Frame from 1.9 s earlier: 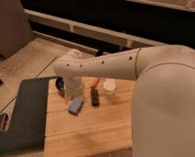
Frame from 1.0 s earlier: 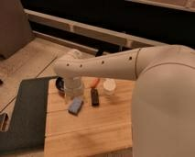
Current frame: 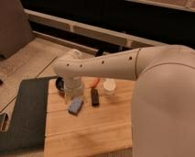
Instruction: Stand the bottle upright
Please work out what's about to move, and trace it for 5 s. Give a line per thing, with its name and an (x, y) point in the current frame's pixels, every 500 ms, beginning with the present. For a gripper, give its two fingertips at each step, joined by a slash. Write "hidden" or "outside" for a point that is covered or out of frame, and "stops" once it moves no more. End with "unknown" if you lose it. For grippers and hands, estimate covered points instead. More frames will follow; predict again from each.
robot's right gripper: (68, 103)/(87, 101) (72, 95)/(90, 93) (80, 76)/(97, 73) (83, 73)/(100, 69) (84, 72)/(99, 65) (89, 63)/(104, 58) (93, 61)/(109, 57) (95, 59)/(110, 54) (98, 57)/(112, 53) (103, 58)/(115, 54) (99, 65)/(111, 61)

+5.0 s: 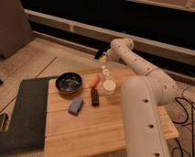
clear plastic bottle with white cap: (108, 77) (108, 77) (108, 76) (108, 75) (110, 73) (111, 72) (112, 73) (113, 73) (116, 72) (114, 73) (110, 73)
robot's right gripper: (99, 65)/(111, 61) (99, 68)/(110, 65) (99, 75)/(109, 72) (103, 73)/(107, 72) (106, 70)/(107, 69) (106, 70)/(107, 69) (108, 71)/(109, 71) (110, 72)/(111, 71) (113, 71)/(114, 71) (111, 72)/(112, 72) (107, 73)/(108, 72)

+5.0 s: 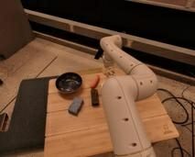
clear plastic bottle with white cap: (110, 73) (114, 74) (111, 76) (104, 76) (105, 71) (102, 52) (104, 48) (105, 47) (98, 56) (100, 53) (113, 45)
robot's right gripper: (107, 73)/(108, 72) (111, 69)/(112, 68) (104, 71)/(105, 70) (99, 71)/(99, 70) (99, 65)/(100, 64) (97, 47)/(98, 46) (97, 42)/(98, 41) (103, 41)/(104, 40) (91, 51)/(92, 51) (94, 51)/(95, 50) (111, 37)/(111, 36)

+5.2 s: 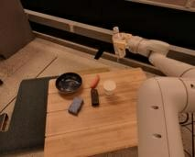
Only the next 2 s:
clear plastic bottle with white cap: (119, 44) (115, 50) (112, 53) (109, 57) (106, 60)
robot's right gripper: (118, 40)/(118, 39) (114, 46)/(114, 45) (108, 54)/(109, 53) (108, 55)/(109, 55) (105, 56)/(105, 55)

